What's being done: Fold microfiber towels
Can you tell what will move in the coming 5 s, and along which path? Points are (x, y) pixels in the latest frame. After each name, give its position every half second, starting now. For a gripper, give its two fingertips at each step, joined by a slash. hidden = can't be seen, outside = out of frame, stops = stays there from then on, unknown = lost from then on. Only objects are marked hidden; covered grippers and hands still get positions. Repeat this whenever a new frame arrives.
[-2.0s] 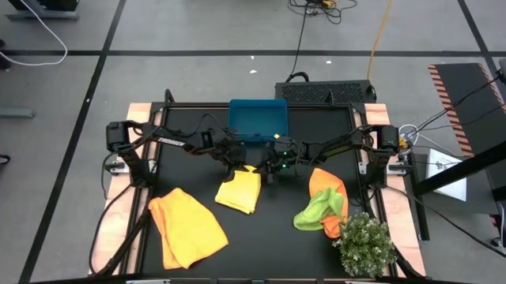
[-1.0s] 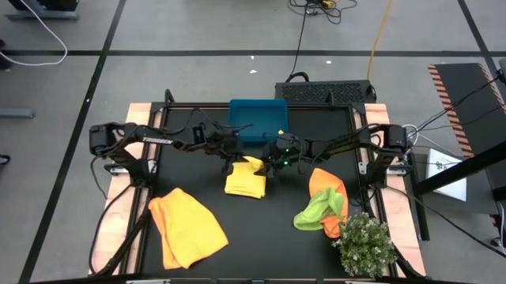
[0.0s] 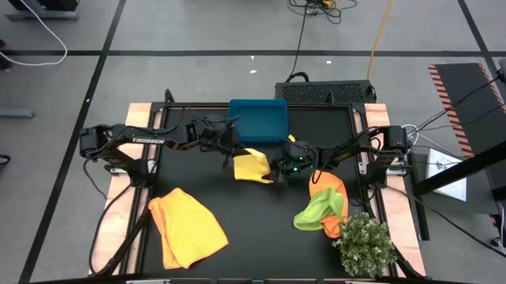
yellow microfiber towel: (251, 166) (252, 162) (257, 138) (261, 133) (263, 136) (264, 131) (262, 120) (260, 121) (260, 126) (258, 126) (259, 122)
left gripper: (249, 153)/(251, 154) (247, 149)/(247, 151) (244, 129)/(245, 131) (250, 129)/(250, 133) (257, 133)/(255, 142) (256, 129)/(256, 131) (248, 116)/(248, 118) (244, 116)/(244, 117) (244, 121)/(244, 122) (241, 120)/(241, 121) (240, 117)/(240, 121)
right gripper: (262, 176)/(262, 178) (263, 173)/(263, 174) (273, 143)/(273, 145) (280, 133)/(280, 135) (282, 134)/(282, 136) (281, 130)/(281, 132) (278, 121)/(278, 122) (275, 119)/(275, 121) (275, 124)/(275, 126) (273, 124)/(273, 127) (275, 118)/(275, 124)

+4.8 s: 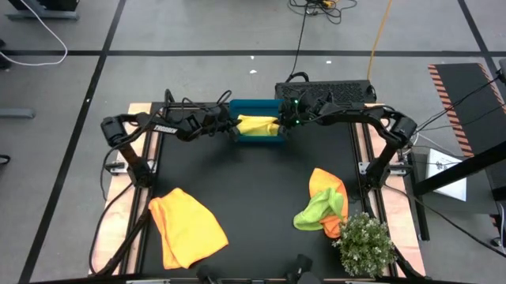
green microfiber towel: (319, 210) (319, 210) (319, 210) (319, 210) (319, 210) (319, 210) (319, 210) (319, 210) (319, 210) (319, 210) (309, 202)
left gripper: (242, 119)/(242, 121) (236, 113)/(236, 122) (244, 110)/(245, 116) (232, 135)/(233, 141) (224, 152)/(224, 158) (222, 154)/(222, 160) (222, 155)/(222, 161) (222, 155)/(222, 162) (222, 157)/(222, 163) stops
right gripper: (274, 121)/(274, 123) (277, 113)/(278, 125) (274, 111)/(281, 128) (281, 129)/(283, 142) (287, 148)/(287, 158) (309, 168)/(316, 172) (320, 178)/(331, 181) (325, 186)/(335, 187) (324, 193)/(332, 193) (323, 196)/(327, 197) (309, 187)/(311, 188)

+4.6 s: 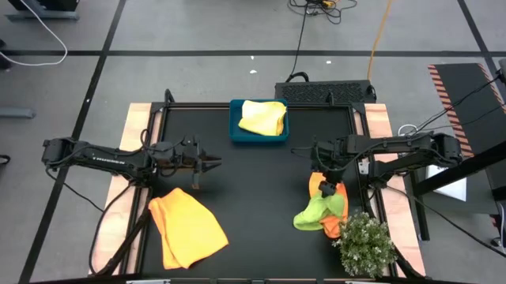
green microfiber towel: (319, 210) (306, 200) (294, 190) (284, 184) (279, 182) (274, 180) stops
left gripper: (222, 159)/(222, 164) (225, 161)/(225, 167) (228, 163)/(228, 169) (231, 163)/(232, 171) (237, 162)/(237, 172) (242, 160)/(243, 173) (236, 160)/(237, 171) (250, 167)/(250, 177) (260, 163)/(261, 175) (264, 166)/(264, 176) (264, 173)/(264, 177)
right gripper: (323, 196)/(326, 197) (306, 185)/(308, 186) (288, 173)/(289, 175) (277, 165)/(278, 168) stops

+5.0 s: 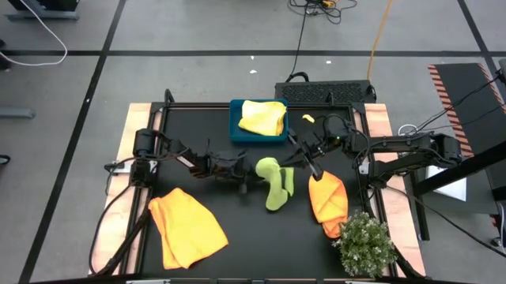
green microfiber towel: (275, 183) (270, 182) (265, 182) (261, 181) (264, 181) (267, 181) (267, 182) (265, 185) (262, 187) (259, 182) (256, 181)
left gripper: (264, 173)/(264, 177) (252, 176)/(252, 180) (240, 180)/(239, 182) (231, 182)/(230, 185) (234, 183)/(234, 186) (238, 184)/(237, 186) (238, 189)/(237, 191) (232, 201)/(230, 203) (229, 203)/(227, 205) (229, 194)/(228, 196) (227, 190)/(226, 192)
right gripper: (279, 164)/(280, 166) (276, 167)/(277, 171) (273, 169)/(275, 176) (270, 171)/(272, 181) (267, 170)/(269, 180) (263, 169)/(265, 179) (260, 169)/(263, 179) (259, 169)/(262, 179) (265, 177)/(267, 186) (268, 173)/(270, 178) (270, 174)/(272, 177)

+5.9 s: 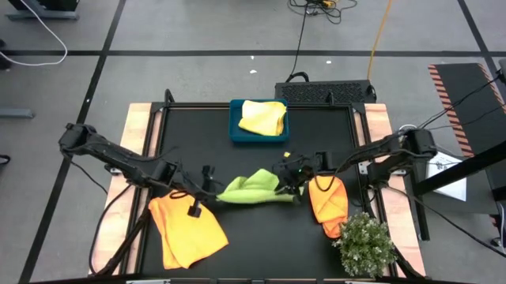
green microfiber towel: (255, 189) (260, 195) (261, 194) (265, 193) (266, 192) (267, 191) (267, 190) (265, 187) (261, 177) (257, 166) (254, 167)
left gripper: (219, 196)/(217, 199) (226, 206)/(224, 208) (231, 195)/(230, 197) (231, 186)/(230, 188) (234, 182)/(233, 184) (236, 179)/(235, 181) (235, 177)/(234, 179) (233, 174)/(233, 176) (233, 163)/(232, 166) (233, 156)/(233, 159) (231, 169)/(231, 171)
right gripper: (275, 190)/(276, 194) (263, 182)/(266, 191) (265, 194)/(269, 201) (260, 176)/(261, 181) (251, 173)/(255, 181) (246, 171)/(250, 181) (247, 172)/(250, 178) (247, 170)/(249, 173) (250, 159)/(251, 160) (254, 150)/(255, 153) (256, 157)/(257, 161)

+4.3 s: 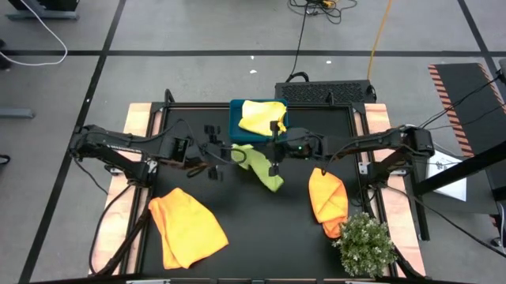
green microfiber towel: (258, 166) (255, 167) (251, 168) (248, 170) (247, 172) (247, 174) (246, 176) (246, 178) (247, 182) stops
left gripper: (234, 152)/(234, 155) (232, 165)/(231, 167) (230, 177)/(229, 179) (228, 189)/(226, 192) (226, 192)/(224, 194) (224, 194)/(223, 196) (225, 191)/(224, 193) (233, 176)/(232, 181) (234, 193)/(229, 200) (236, 163)/(235, 172) (238, 161)/(237, 169)
right gripper: (254, 148)/(255, 150) (255, 154)/(256, 158) (257, 161)/(258, 166) (259, 168)/(260, 174) (259, 168)/(261, 174) (260, 167)/(261, 174) (260, 168)/(262, 174) (262, 168)/(263, 175) stops

